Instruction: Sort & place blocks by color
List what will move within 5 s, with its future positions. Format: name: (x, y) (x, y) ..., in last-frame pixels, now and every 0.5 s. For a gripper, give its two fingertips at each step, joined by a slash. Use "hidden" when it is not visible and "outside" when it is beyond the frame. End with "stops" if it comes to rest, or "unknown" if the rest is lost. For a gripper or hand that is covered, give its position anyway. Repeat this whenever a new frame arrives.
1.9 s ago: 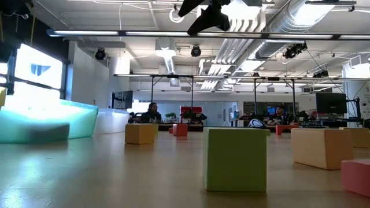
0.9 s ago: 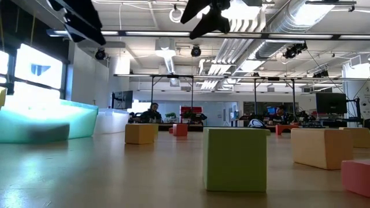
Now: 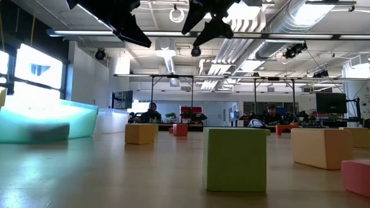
small yellow block: (151, 131) (151, 131) (151, 131) (151, 131) (151, 131) (151, 131) (152, 131) (151, 121) (145, 90) (120, 84) (110, 95)
robot's left gripper: (151, 46)/(151, 44) (157, 53)/(158, 52) (158, 85)/(159, 83) (154, 101)/(160, 99) (151, 112)/(159, 110) (147, 125)/(156, 125) (149, 126)/(154, 126) (150, 119)/(153, 118) (140, 88)/(143, 87) (114, 81)/(117, 81) (108, 94)/(111, 94)
robot's right gripper: (183, 36)/(193, 47) (185, 41)/(196, 51) (186, 44)/(197, 52) stops

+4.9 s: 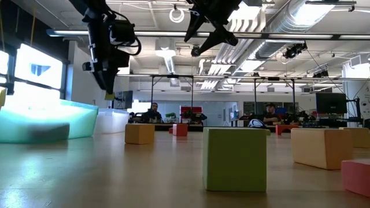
red cube: (180, 130) (180, 130) (180, 130) (180, 130) (180, 130) (176, 121) (171, 111) (166, 100) (163, 64) (161, 47) (164, 35)
robot's left gripper: (107, 92)/(110, 93) (111, 100)/(115, 100) (110, 100)/(115, 102) (117, 92)/(122, 92) (119, 89)/(123, 88) (120, 89)/(124, 87) (120, 89)/(124, 87) (129, 84)/(130, 79) (137, 74)/(135, 64) (150, 63)/(144, 52) (157, 57)/(152, 45)
robot's right gripper: (185, 43)/(197, 53) (202, 58)/(217, 66) (195, 70)/(211, 77) (177, 77)/(191, 82) (174, 106)/(188, 110) (173, 125)/(188, 128) (174, 129)/(180, 131) (163, 105)/(169, 109) (160, 58)/(164, 64) (161, 40)/(163, 48) (162, 31)/(163, 38)

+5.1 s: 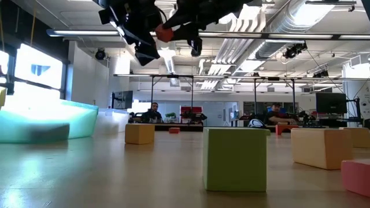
red cube: (164, 33) (165, 33) (166, 33) (163, 35) (141, 46) (100, 66) (78, 84) (69, 92) hidden hidden hidden
robot's left gripper: (158, 56)/(154, 45) (171, 45)/(168, 32) (171, 43)/(169, 36) (170, 43)/(168, 36) (141, 62)/(139, 55) (90, 78)/(86, 73) (54, 97)/(49, 93) (61, 106)/(55, 102) (68, 108)/(58, 103) (113, 89)/(102, 84) (151, 79)/(140, 76)
robot's right gripper: (164, 28)/(165, 36) (165, 28)/(166, 35) (166, 28)/(167, 36) (165, 28)/(168, 39) (167, 29)/(171, 46) (169, 32)/(173, 48) (172, 39)/(177, 54) (180, 51)/(187, 64) (187, 56)/(195, 68) stops

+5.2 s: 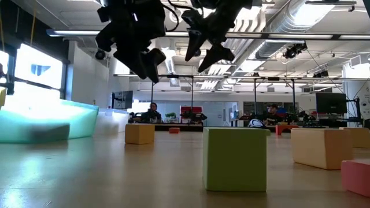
orange cube: hidden hidden hidden hidden (116, 117) (72, 71) (1, 31) hidden hidden hidden hidden
robot's left gripper: (156, 83)/(144, 79) (154, 106)/(139, 103) (148, 130)/(130, 129) (147, 131)/(138, 131) (122, 118)/(115, 116) (79, 71)/(72, 66) outside outside outside outside (28, 51)/(3, 32)
robot's right gripper: (187, 62)/(199, 72) (199, 73)/(213, 78) (200, 73)/(214, 78) (200, 73)/(214, 78) (200, 74)/(214, 79) (201, 74)/(213, 79) (202, 74)/(213, 79) stops

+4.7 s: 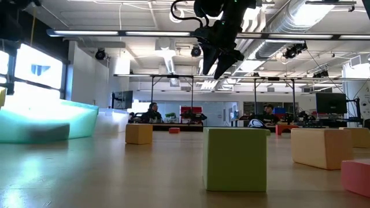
robot's left gripper: outside (72, 50)/(62, 36) (127, 63)/(128, 59) (135, 70)/(137, 69) (127, 52)/(128, 52) (118, 47)/(119, 48) (116, 49)/(118, 49) (116, 51)/(119, 51) (117, 54)/(120, 55) stops
robot's right gripper: (205, 75)/(215, 79) (206, 75)/(216, 80) (206, 75)/(216, 80) (187, 66)/(199, 73) (177, 53)/(187, 62) (206, 78)/(217, 82) (235, 90)/(244, 91) (240, 79)/(247, 81) (236, 81)/(243, 83) (207, 73)/(217, 78) (207, 82)/(219, 86)

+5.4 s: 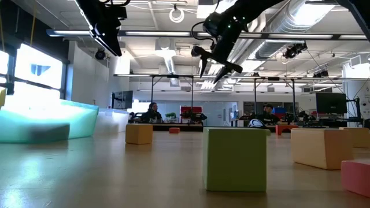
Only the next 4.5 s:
flat yellow-green block: (262, 132) (262, 132) (262, 132) (262, 132) (262, 132) hidden hidden (204, 93) (181, 57) (175, 44)
robot's left gripper: (118, 55)/(121, 56) (117, 55)/(120, 56) (117, 55)/(120, 56) (118, 55)/(120, 56) (118, 55)/(120, 56) (118, 55)/(120, 56) (118, 55)/(120, 56) (124, 52)/(126, 46) (122, 54)/(129, 44) (127, 49)/(136, 37)
robot's right gripper: (201, 78)/(213, 84) (219, 84)/(232, 87) (226, 89)/(240, 90) (242, 109)/(257, 108) (254, 126)/(271, 124) (259, 136)/(272, 135) (242, 130)/(249, 130) (198, 94)/(203, 96) (177, 53)/(182, 56) (177, 48)/(180, 49)

